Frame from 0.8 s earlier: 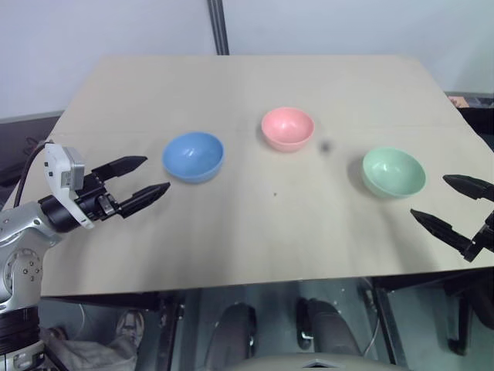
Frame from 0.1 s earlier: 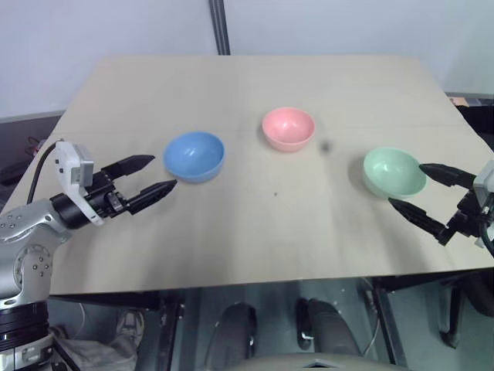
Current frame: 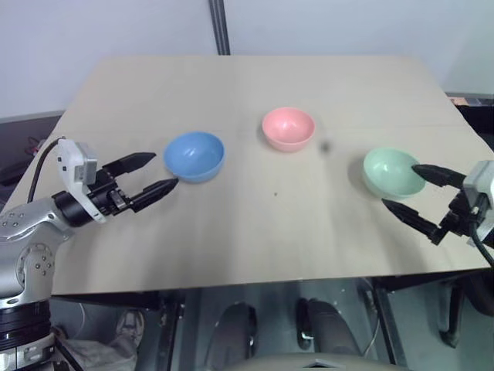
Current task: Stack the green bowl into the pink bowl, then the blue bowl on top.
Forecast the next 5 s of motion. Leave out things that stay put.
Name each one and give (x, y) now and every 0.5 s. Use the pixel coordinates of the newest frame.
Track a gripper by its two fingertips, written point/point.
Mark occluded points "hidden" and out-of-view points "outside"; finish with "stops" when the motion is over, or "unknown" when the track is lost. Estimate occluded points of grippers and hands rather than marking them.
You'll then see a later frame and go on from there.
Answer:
pink bowl: (288, 129) (288, 129) (289, 126) (290, 145) (287, 182) stops
green bowl: (394, 172) (394, 172) (394, 172) (394, 172) (394, 172) (394, 172) (396, 168) (328, 167) (284, 171) (286, 175) (286, 175)
blue bowl: (193, 157) (193, 157) (193, 157) (193, 157) (193, 157) (193, 157) (193, 157) (193, 157) (193, 157) (193, 157) (219, 128)
left gripper: (157, 154)/(179, 179) (174, 161)/(192, 188) (182, 167)/(199, 196) (180, 163)/(197, 193) (183, 153)/(199, 183) (202, 152)/(213, 186) (211, 153)/(220, 188) (205, 154)/(218, 184) (197, 159)/(214, 180) (196, 170)/(211, 179) (233, 148)/(241, 154)
right gripper: (411, 167)/(381, 199) (334, 143)/(317, 174) (287, 134)/(278, 156) (284, 168)/(281, 176) (286, 184)/(283, 207) (343, 165)/(328, 189) (376, 169)/(364, 179) (309, 178)/(304, 186) (278, 169)/(268, 190) (294, 151)/(276, 187) (321, 151)/(300, 182)

